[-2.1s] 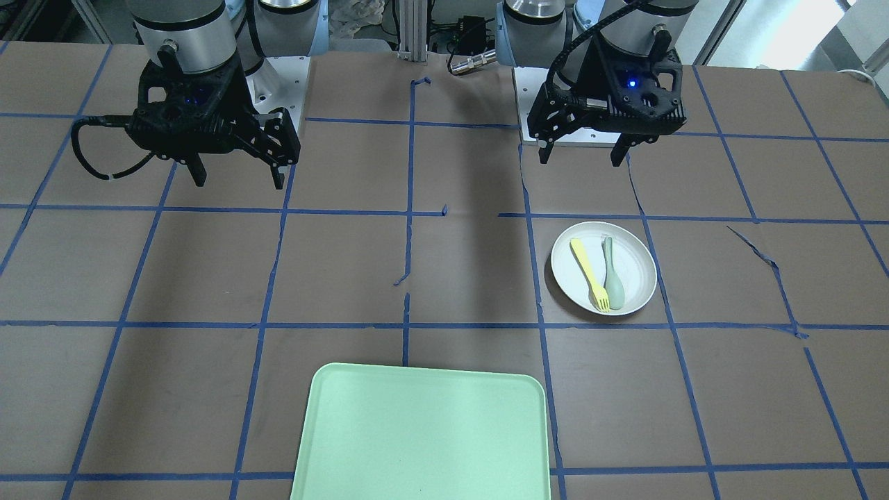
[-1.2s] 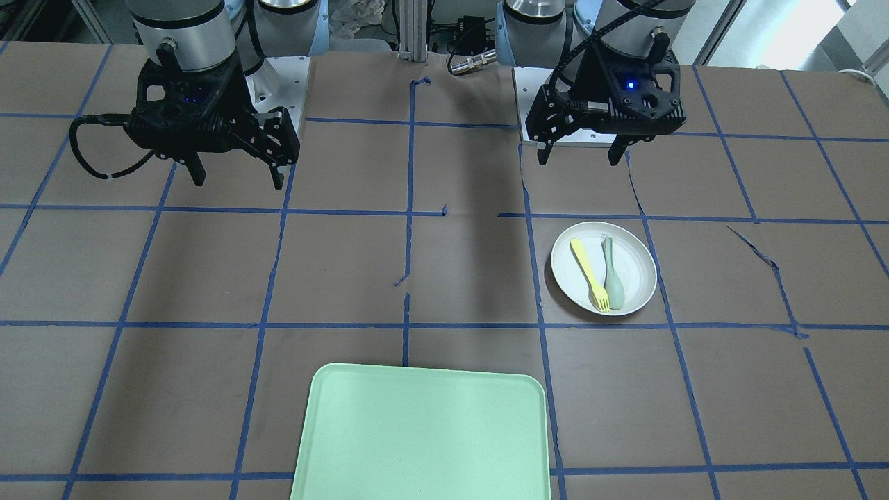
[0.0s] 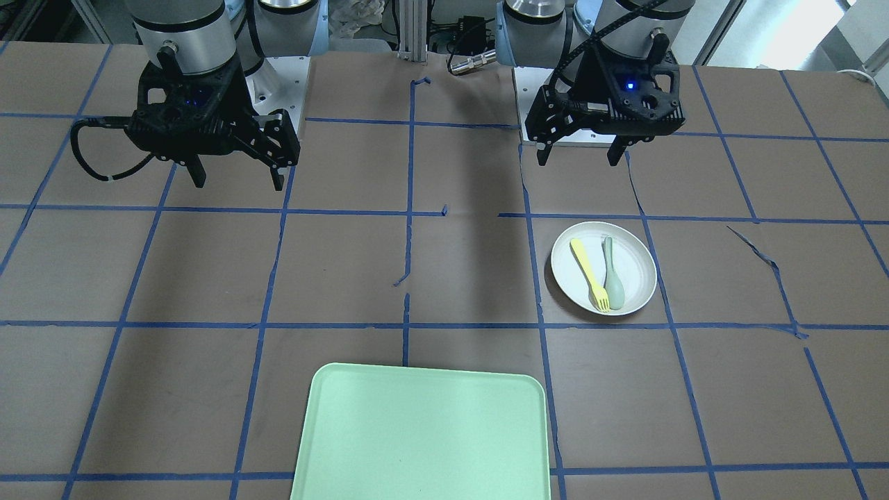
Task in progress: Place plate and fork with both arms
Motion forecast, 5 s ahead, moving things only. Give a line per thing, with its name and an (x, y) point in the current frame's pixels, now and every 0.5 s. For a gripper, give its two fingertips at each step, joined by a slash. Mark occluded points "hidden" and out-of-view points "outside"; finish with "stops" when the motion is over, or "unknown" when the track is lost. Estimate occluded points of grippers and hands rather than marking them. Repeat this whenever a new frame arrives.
white round plate: (603, 268) (603, 268) (603, 268) (603, 268) (603, 268) (601, 279) (598, 292) (555, 348) (498, 415) (470, 432) (443, 450)
yellow plastic fork: (590, 274) (590, 274) (590, 274) (590, 274) (590, 274) (588, 283) (586, 294) (542, 351) (483, 418) (459, 436) (434, 454)
grey-green spoon: (611, 274) (611, 274) (611, 274) (611, 274) (611, 274) (609, 282) (605, 291) (562, 344) (505, 410) (479, 430) (454, 449)
robot's left gripper: (608, 160)/(544, 160) (611, 174)/(549, 174) (655, 236)/(605, 236) (668, 248)/(631, 249) (652, 254)/(633, 254) (643, 257)/(639, 257) (645, 273)/(643, 274) (630, 320)/(628, 321) (552, 406)/(550, 407) (502, 445)/(499, 446) (519, 426)/(492, 431)

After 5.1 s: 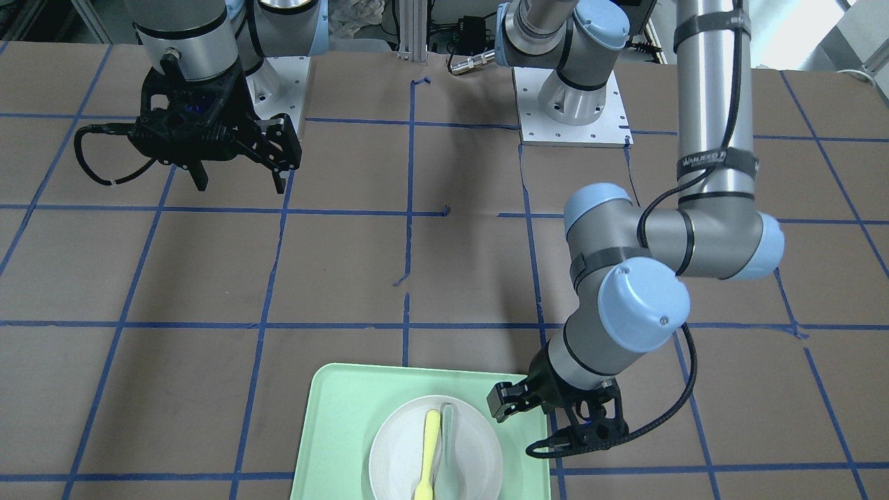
robot's left gripper: (537, 410)/(499, 417) (602, 280)/(539, 291) (578, 181)/(514, 187) (571, 167)/(510, 173) stops
robot's right gripper: (283, 192)/(212, 189) (283, 193)/(213, 191) (286, 198)/(216, 197) (329, 286)/(252, 288) (431, 388)/(365, 389) (455, 423)/(412, 423) (452, 428)/(418, 429) (449, 435)/(418, 436) (439, 440)/(410, 440) (440, 443)/(412, 443) (437, 448)/(418, 448)

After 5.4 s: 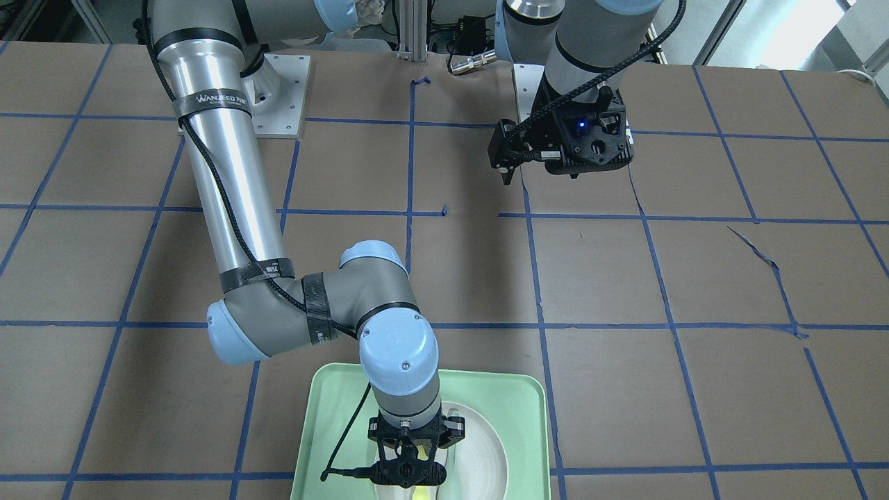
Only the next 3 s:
yellow plastic fork: (424, 464) hidden hidden (335, 458) stops
robot's right gripper: (431, 449)/(419, 449) (392, 458)/(379, 457) (349, 445)/(336, 445) (350, 406)/(304, 406) (313, 292)/(245, 291) (297, 213)/(228, 211) (296, 194)/(226, 191)

